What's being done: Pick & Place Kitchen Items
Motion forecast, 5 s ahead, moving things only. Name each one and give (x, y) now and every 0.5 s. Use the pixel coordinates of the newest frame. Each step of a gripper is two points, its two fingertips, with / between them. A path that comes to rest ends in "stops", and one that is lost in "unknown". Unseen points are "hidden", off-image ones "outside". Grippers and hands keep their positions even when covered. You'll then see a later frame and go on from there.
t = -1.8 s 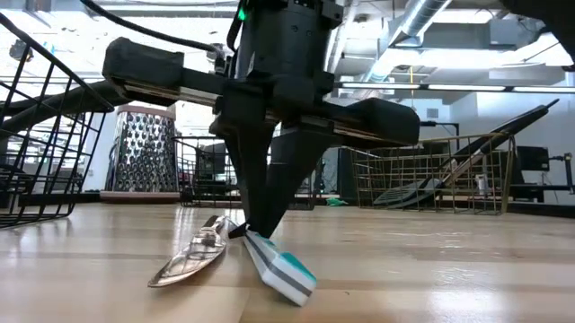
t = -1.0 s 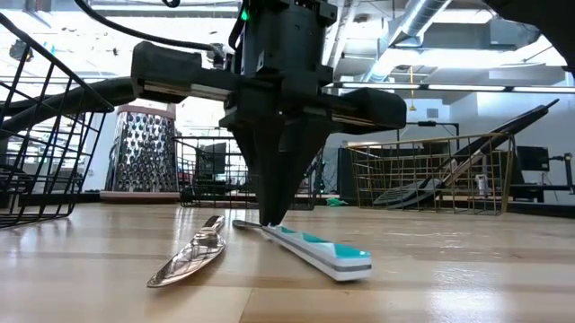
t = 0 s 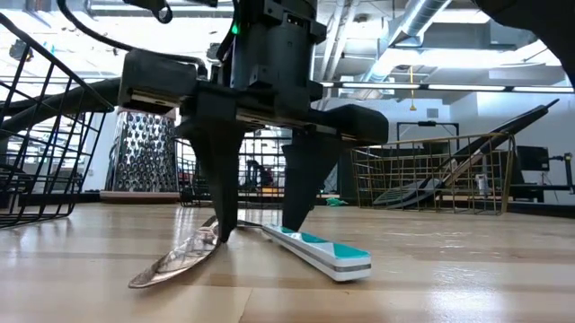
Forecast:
knife with white and teal handle: (310, 251) (319, 250) (320, 246) (323, 241) (323, 241) (323, 241) (319, 241) (315, 235) (311, 229) (289, 150) (267, 86)
copper table knife: (187, 254) (232, 247) (234, 247) (234, 247) (234, 247) (234, 247) (243, 247) (233, 245) (224, 244) stops
robot's right gripper: (229, 250)/(286, 247) (265, 255)/(269, 255) (264, 243)/(264, 243) (282, 203)/(282, 203) (303, 149)/(347, 159) (315, 256)/(369, 240) (369, 315)/(380, 306) (352, 295)/(358, 292) (341, 258)/(347, 255) (317, 163)/(322, 163) (270, 85)/(273, 86)

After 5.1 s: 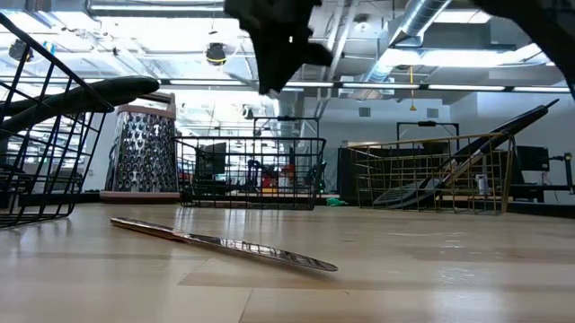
knife with white and teal handle: (267, 92) (281, 117) (281, 150) (274, 194) (272, 204) stops
copper table knife: (220, 243) (220, 243) (220, 243) (220, 243) (220, 243) (220, 243) (220, 243) (240, 239) (336, 246) (377, 248) (382, 249)
robot's right gripper: (266, 92)/(269, 93) (289, 124)/(291, 124) (287, 149)/(288, 149) (283, 152)/(289, 152) (287, 77)/(304, 88) (168, 95)/(201, 116) (110, 185)/(150, 186) (150, 249)/(161, 247) (231, 249)/(231, 249) (251, 205)/(251, 205) (230, 23)/(233, 25)

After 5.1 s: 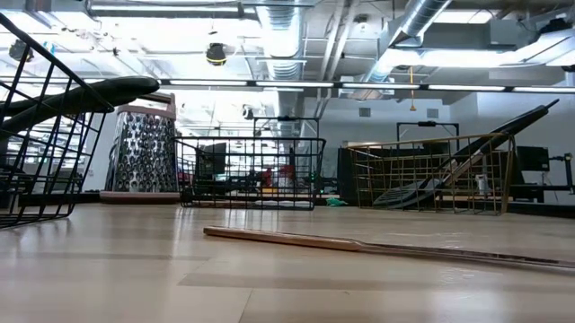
copper table knife: (382, 249) (382, 249) (382, 249) (382, 249) (382, 249) (382, 249) (382, 248) (385, 245) (369, 230) (355, 218) (354, 216)
robot's left gripper: outside outside outside outside (316, 90)/(289, 47) (309, 187)/(267, 170) (312, 248)/(268, 253) (304, 272)/(289, 282) (304, 249)/(303, 250) (311, 206)/(311, 206) (312, 205)/(312, 205)
robot's right gripper: outside outside outside outside outside outside outside outside outside outside (467, 75)/(467, 93)

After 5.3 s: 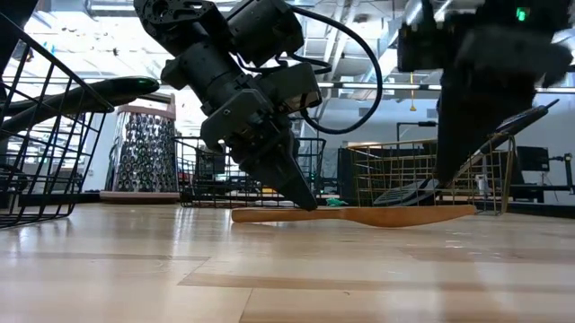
copper table knife: (355, 216) (354, 215) (354, 215) (371, 213) (318, 131) (270, 89) (265, 138) (263, 170) (255, 193) (252, 203) (252, 203)
robot's left gripper: (313, 204)/(313, 204) (313, 204)/(313, 204) (314, 203)/(314, 203) (325, 104)/(326, 101) outside outside outside outside outside outside outside
robot's right gripper: (439, 177)/(437, 175) (415, 222)/(411, 215) (422, 231)/(422, 231) (433, 229)/(433, 229) (388, 143)/(388, 143) (301, 80)/(301, 80) (295, 133)/(295, 133) (286, 154)/(286, 154) (282, 145)/(285, 145) (284, 11)/(290, 20) outside

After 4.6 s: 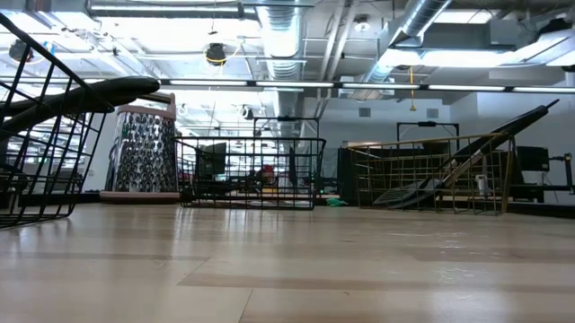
robot's right gripper: outside outside outside outside outside (469, 9)/(460, 27) (467, 15)/(458, 33) (467, 16)/(458, 34) (466, 16)/(457, 34) (465, 19)/(456, 36) (463, 22)/(455, 39)

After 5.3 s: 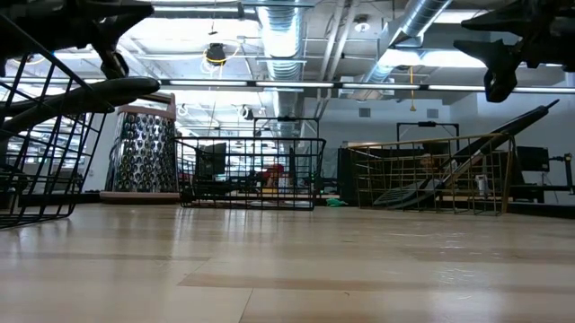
robot's left gripper: (151, 5)/(151, 5) (146, 12)/(146, 11) (153, 21)/(152, 20) (150, 26)/(150, 26) (151, 72)/(151, 72) (155, 79)/(155, 79) (155, 78)/(155, 77) (155, 76)/(155, 75) stops
robot's right gripper: (462, 25)/(455, 42) (461, 27)/(454, 43) (461, 27)/(455, 43) (464, 23)/(458, 38) (452, 57)/(450, 69) (445, 69)/(443, 81) (445, 75)/(443, 88) (473, 37)/(460, 52) (498, 26)/(478, 40) (506, 44)/(484, 61) (505, 45)/(484, 61)

